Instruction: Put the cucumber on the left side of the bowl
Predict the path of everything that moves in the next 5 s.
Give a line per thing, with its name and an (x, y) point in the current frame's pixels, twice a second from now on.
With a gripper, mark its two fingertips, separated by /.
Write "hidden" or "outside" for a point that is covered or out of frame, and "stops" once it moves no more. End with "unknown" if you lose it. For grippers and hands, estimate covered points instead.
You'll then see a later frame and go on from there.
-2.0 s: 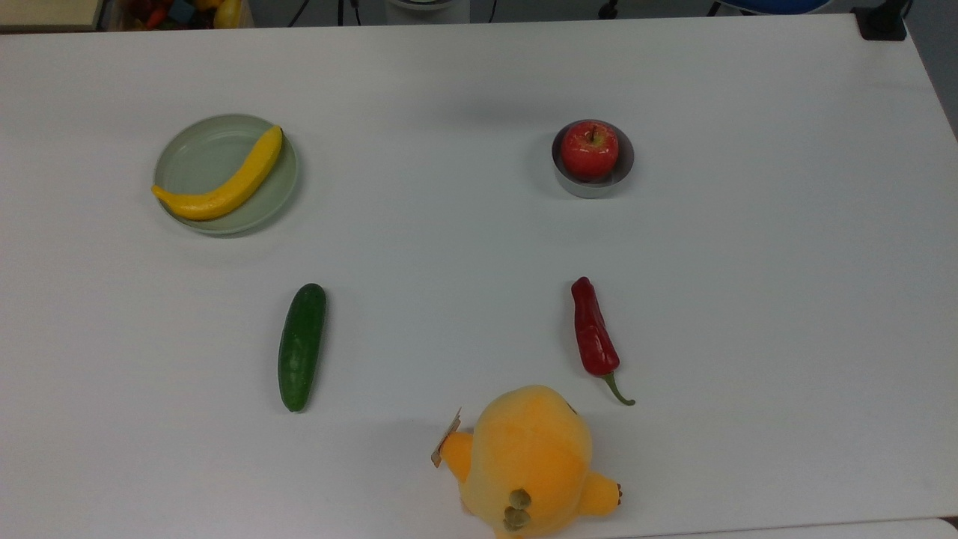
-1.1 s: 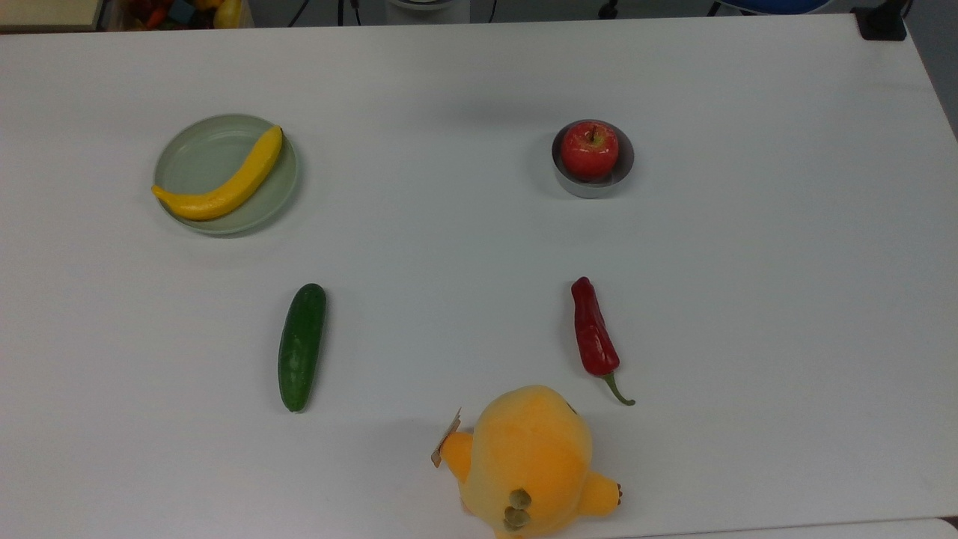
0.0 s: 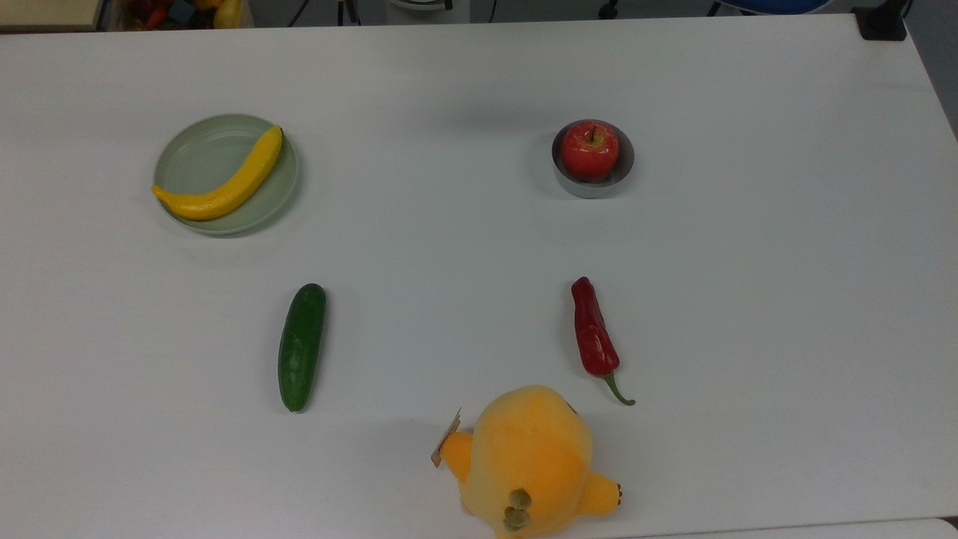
green cucumber: (302, 347) (302, 347) (302, 347) (302, 347) (302, 347) (302, 347) (302, 347) (284, 347) (277, 349) (296, 271) (398, 155)
gripper: (357, 17)/(441, 6) (301, 95)/(384, 92) (259, 182)/(340, 186) (233, 254)/(309, 262) (228, 302)/(300, 312) (239, 318)/(308, 328) (251, 329)/(318, 339) (269, 338)/(307, 343) (264, 339)/(300, 344) (260, 272)/(299, 276) (358, 125)/(401, 122)

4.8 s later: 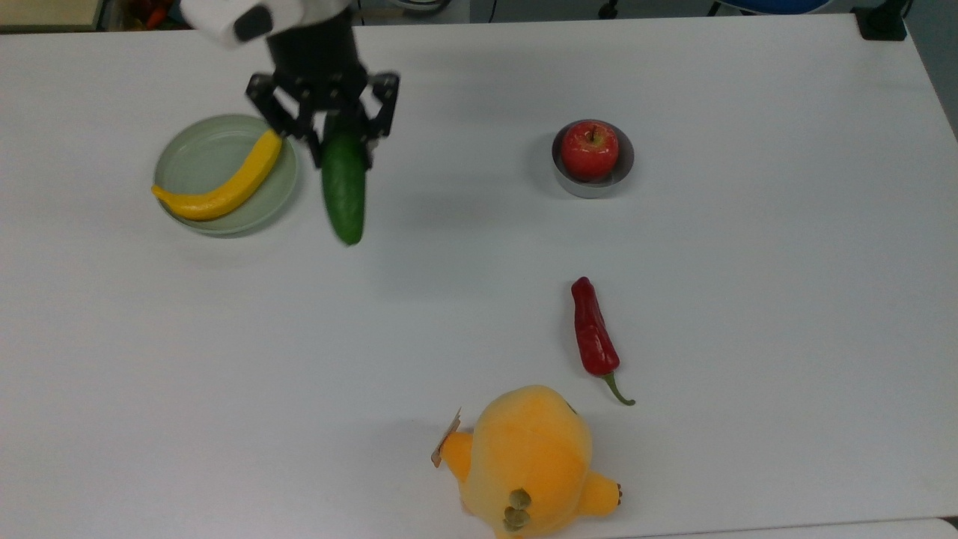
green cucumber: (343, 177) (528, 103) (643, 79) (668, 111) (654, 147) (651, 157) stops
gripper: (318, 168)/(360, 169) (510, 69)/(551, 60) (629, 55)/(665, 45) (650, 106)/(683, 101) (640, 135)/(670, 136) (639, 143)/(672, 144) (628, 136)/(688, 139) (635, 127)/(699, 133) (622, 80)/(694, 92) outside outside

